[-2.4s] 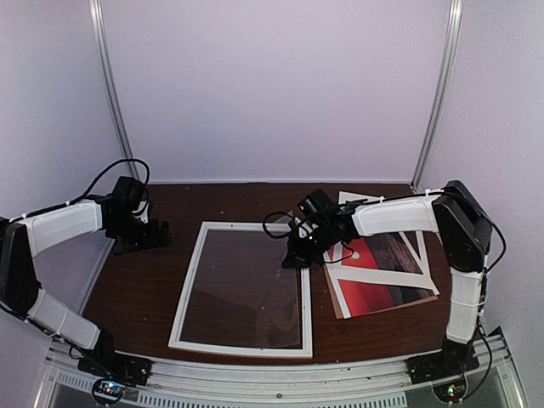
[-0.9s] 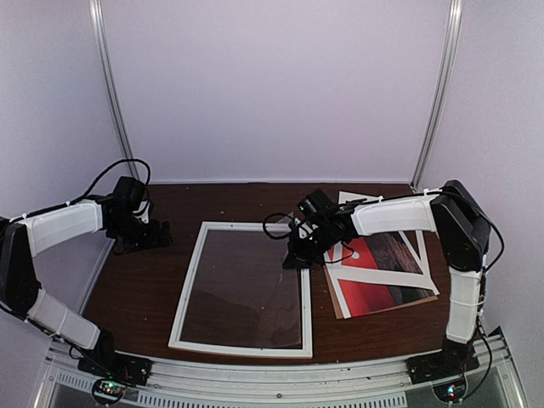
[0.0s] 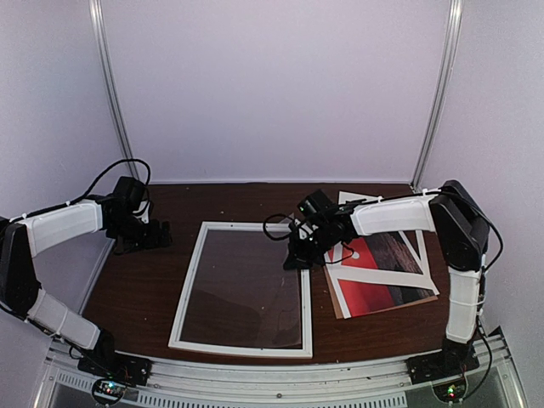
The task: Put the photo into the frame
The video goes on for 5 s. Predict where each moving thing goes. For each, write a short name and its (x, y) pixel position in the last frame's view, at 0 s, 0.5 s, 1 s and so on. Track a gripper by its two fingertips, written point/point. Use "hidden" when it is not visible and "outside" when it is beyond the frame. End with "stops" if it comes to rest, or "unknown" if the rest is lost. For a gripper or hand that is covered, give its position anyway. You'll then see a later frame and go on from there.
robot's left gripper: (144, 247)/(173, 243) (144, 248)/(173, 243) (146, 248)/(174, 243) (155, 248)/(184, 245) (176, 252)/(205, 250) (209, 270)/(238, 269) (212, 277)/(242, 277) (177, 294)/(208, 297) (174, 316)/(205, 322) (178, 324)/(210, 331) (184, 329)/(215, 338)

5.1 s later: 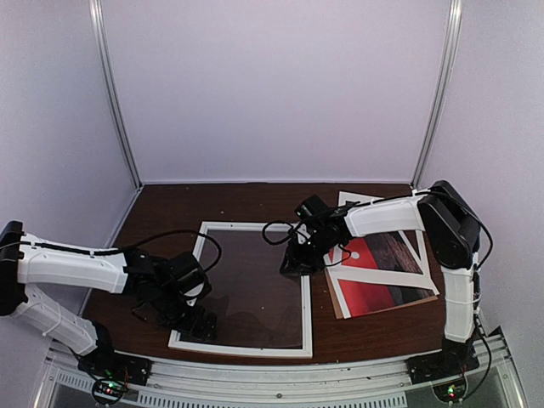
robot's left gripper: (184, 329)/(215, 338) (183, 325)/(215, 335) (193, 284)/(226, 292) (213, 264)/(243, 270) (221, 268)/(250, 273) (222, 271)/(251, 276) (221, 272)/(250, 277) (221, 272)/(250, 277) (220, 271)/(249, 277) (217, 264)/(246, 270) (194, 246)/(224, 250)
robot's right gripper: (281, 272)/(290, 275) (281, 273)/(290, 275) (281, 273)/(290, 275) (278, 272)/(287, 274) (278, 272)/(287, 274) (277, 271)/(288, 275) (278, 271)/(291, 274) (285, 268)/(299, 271) (292, 256)/(306, 259) (300, 248)/(315, 250) (329, 239)/(345, 239)

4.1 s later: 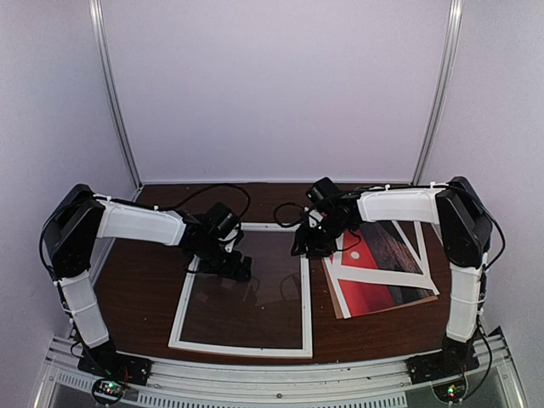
robot's left gripper: (220, 271)/(249, 277) (214, 259)/(243, 265) (193, 246)/(223, 250) (196, 246)/(225, 249) (198, 247)/(227, 251) (198, 252)/(227, 255) (198, 254)/(226, 257) (200, 253)/(228, 256) (199, 255)/(228, 258) (185, 260)/(214, 266) (174, 259)/(201, 265)
robot's right gripper: (293, 254)/(307, 256) (301, 248)/(316, 249) (344, 234)/(360, 235) (407, 238)/(422, 241) (420, 255)/(433, 259) (423, 256)/(428, 257) (424, 258)/(425, 258) (378, 250)/(391, 252) (334, 259)/(347, 259) (328, 274)/(338, 272) (322, 277)/(334, 275)

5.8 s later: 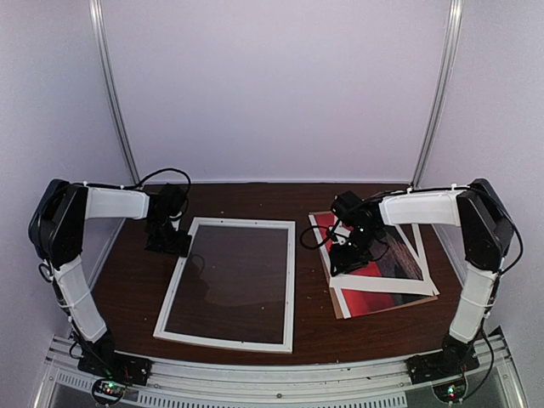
white paper mat: (378, 248) (377, 249) (371, 254) (364, 263) (364, 263) (364, 263) (364, 263) (364, 261) (364, 259) stops
robot's left gripper: (160, 250)/(185, 255) (167, 233)/(195, 232) (211, 242)/(237, 243) (264, 256)/(288, 257) (306, 270)/(329, 276) (304, 278)/(327, 286) (310, 279)/(330, 285) (316, 279)/(334, 282) (316, 279)/(334, 281) (307, 274)/(327, 276) (302, 267)/(325, 268)
robot's right gripper: (333, 274)/(345, 272) (332, 276)/(345, 272) (319, 283)/(330, 280) (330, 287)/(343, 284) (397, 279)/(415, 282) (404, 288)/(422, 292) (404, 283)/(417, 287) (401, 282)/(411, 286) (404, 282)/(407, 283) (407, 282)/(407, 282) (409, 283)/(409, 283)

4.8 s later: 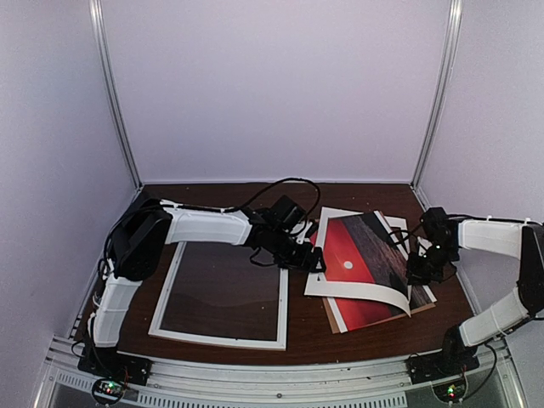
white paper mat: (360, 257) (360, 258) (360, 257) (360, 257) (360, 257) (361, 249) (360, 232) (349, 221) (324, 242) (282, 247) (235, 255)
robot's left gripper: (303, 267)/(325, 270) (307, 266)/(328, 263) (311, 275)/(328, 270) (320, 274)/(327, 271) (321, 269)/(324, 268) (328, 253)/(329, 253) (325, 237)/(325, 237) (318, 230)/(318, 230) (295, 231)/(295, 231) (251, 244)/(251, 244) (192, 255)/(193, 255)
robot's right gripper: (409, 283)/(409, 283) (409, 283)/(409, 283) (409, 283)/(409, 283) (409, 283)/(409, 283) (409, 284)/(409, 284) (409, 273)/(410, 273) (407, 257)/(407, 257) (401, 245)/(402, 245) (377, 250)/(391, 253) (372, 247)/(389, 252) (362, 262)/(378, 265)

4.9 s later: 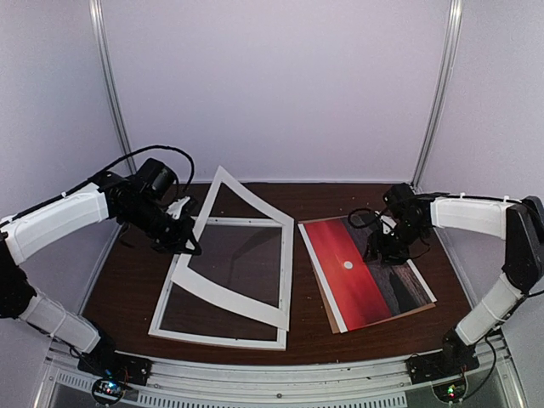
white paper mat: (238, 252) (223, 266) (221, 271) (223, 274) (223, 274) (224, 275) (224, 275) stops
robot's left gripper: (199, 252)/(199, 252) (172, 267)/(173, 267) (172, 281)/(173, 281) (179, 280)/(179, 280) (179, 283)/(180, 283) (179, 285)/(180, 285) (182, 287)/(183, 287) (171, 288)/(187, 287) (162, 286)/(187, 287) (156, 274)/(185, 279) (164, 268)/(192, 270)
robot's right gripper: (363, 260)/(380, 264) (354, 269)/(370, 272) (349, 271)/(365, 273) (349, 271)/(365, 273) (349, 271)/(364, 273) (346, 271)/(362, 273) (345, 270)/(361, 272) (344, 270)/(359, 272) (343, 270)/(359, 272) (337, 265)/(355, 265) (353, 265)/(377, 262)

